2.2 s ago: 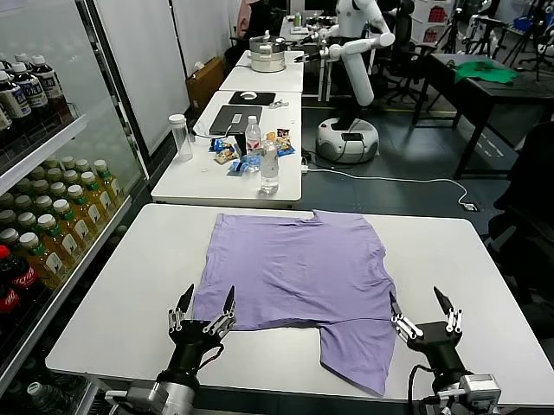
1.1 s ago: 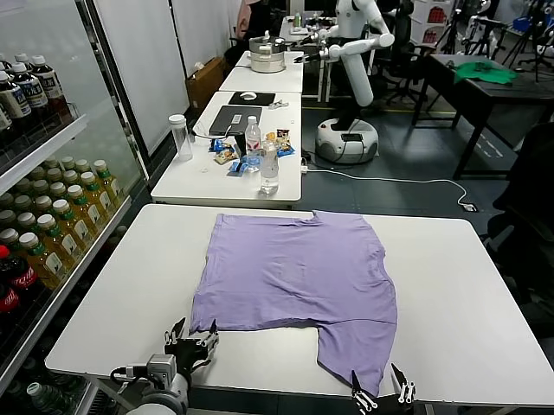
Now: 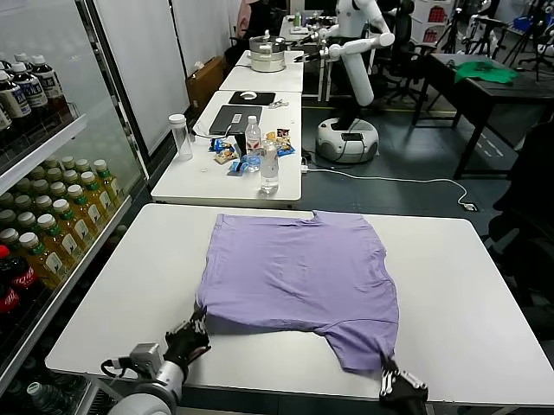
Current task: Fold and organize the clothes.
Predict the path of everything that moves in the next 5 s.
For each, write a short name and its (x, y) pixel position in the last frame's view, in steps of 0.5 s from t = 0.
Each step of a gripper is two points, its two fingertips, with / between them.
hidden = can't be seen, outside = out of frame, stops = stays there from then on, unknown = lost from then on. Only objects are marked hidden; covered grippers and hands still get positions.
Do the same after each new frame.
purple T-shirt: (305, 280) (303, 267) (304, 259) (301, 259) (301, 259) (301, 259) (301, 259) (303, 265) (308, 285) (310, 296) (310, 297)
robot's left gripper: (202, 301)/(204, 301) (208, 279)/(209, 279) (215, 271)/(216, 271) (213, 268)/(219, 268) (201, 275)/(226, 276) (204, 282)/(229, 282) (215, 284)/(221, 284) (215, 287)/(217, 287) (211, 319)/(214, 319) (190, 314)/(211, 315) (192, 271)/(225, 273)
robot's right gripper: (397, 329)/(394, 330) (407, 282)/(404, 282) (396, 260)/(394, 261) (393, 264)/(381, 267) (418, 275)/(385, 282) (410, 291)/(383, 295) (396, 298)/(389, 299) (399, 306)/(397, 306) (413, 339)/(409, 340) (433, 317)/(410, 320) (412, 256)/(379, 260)

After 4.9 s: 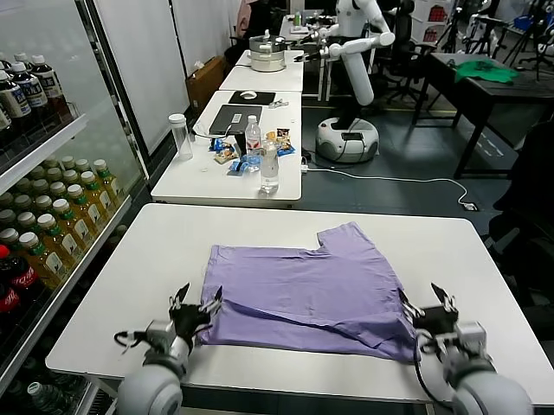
purple T-shirt: (310, 297) (310, 297) (310, 297) (310, 297) (310, 297) (310, 297) (313, 298) (312, 306) (310, 311) stops
robot's left gripper: (189, 280)/(222, 282) (202, 246)/(233, 248) (200, 246)/(229, 247) (210, 252)/(233, 252) (220, 254)/(227, 254) (220, 250)/(222, 250) (219, 261)/(221, 261) (215, 279)/(217, 279) (203, 280)/(217, 281) (194, 293)/(227, 293) (205, 300)/(223, 299)
robot's right gripper: (421, 267)/(386, 272) (386, 231)/(357, 233) (375, 231)/(349, 233) (371, 237)/(348, 239) (361, 242)/(355, 243) (363, 235)/(361, 236) (384, 236)/(382, 236) (399, 268)/(396, 268) (409, 281)/(393, 283) (425, 288)/(389, 294) (428, 288)/(392, 294)

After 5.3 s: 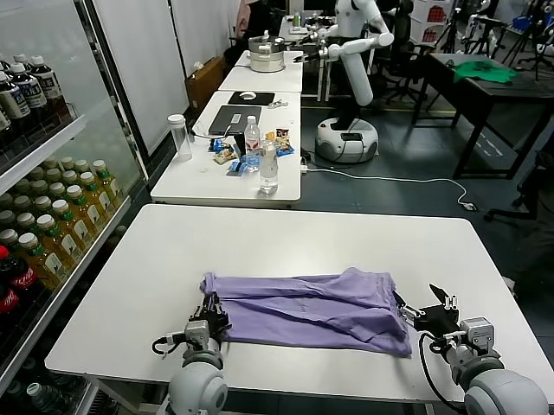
purple T-shirt: (308, 311) (240, 303) (237, 299) (263, 301) (269, 303) (276, 304) (278, 304) (276, 303) (251, 292) (211, 273) (172, 254)
robot's left gripper: (207, 299)/(214, 298) (142, 275)/(144, 275) (180, 252)/(182, 251) (268, 263)/(270, 262) (306, 273)/(317, 271) (253, 273)/(283, 270) (218, 287)/(250, 288) (225, 297)/(241, 296) (228, 289)/(230, 288) (186, 261)/(187, 260) (155, 213)/(157, 212)

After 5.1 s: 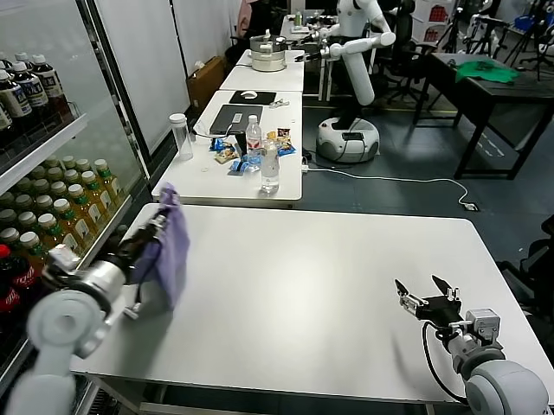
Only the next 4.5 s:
purple T-shirt: (164, 251) (237, 273) (272, 294) (272, 294) (272, 294) (281, 288) (303, 274) (313, 268) stops
robot's left gripper: (170, 215)/(171, 213) (261, 251)/(263, 250) (291, 267)/(307, 270) (229, 275)/(264, 280) (185, 281)/(222, 283) (178, 282)/(215, 284) (179, 284)/(216, 286) (184, 287)/(221, 289) (197, 284)/(235, 289) (201, 283)/(239, 290)
robot's right gripper: (432, 279)/(396, 283) (436, 277)/(399, 281) (431, 275)/(395, 279) (391, 278)/(358, 282) (341, 291)/(310, 294) (323, 291)/(305, 293) (342, 267)/(338, 268) (379, 247)/(356, 252) (419, 269)/(381, 274) (437, 281)/(395, 286)

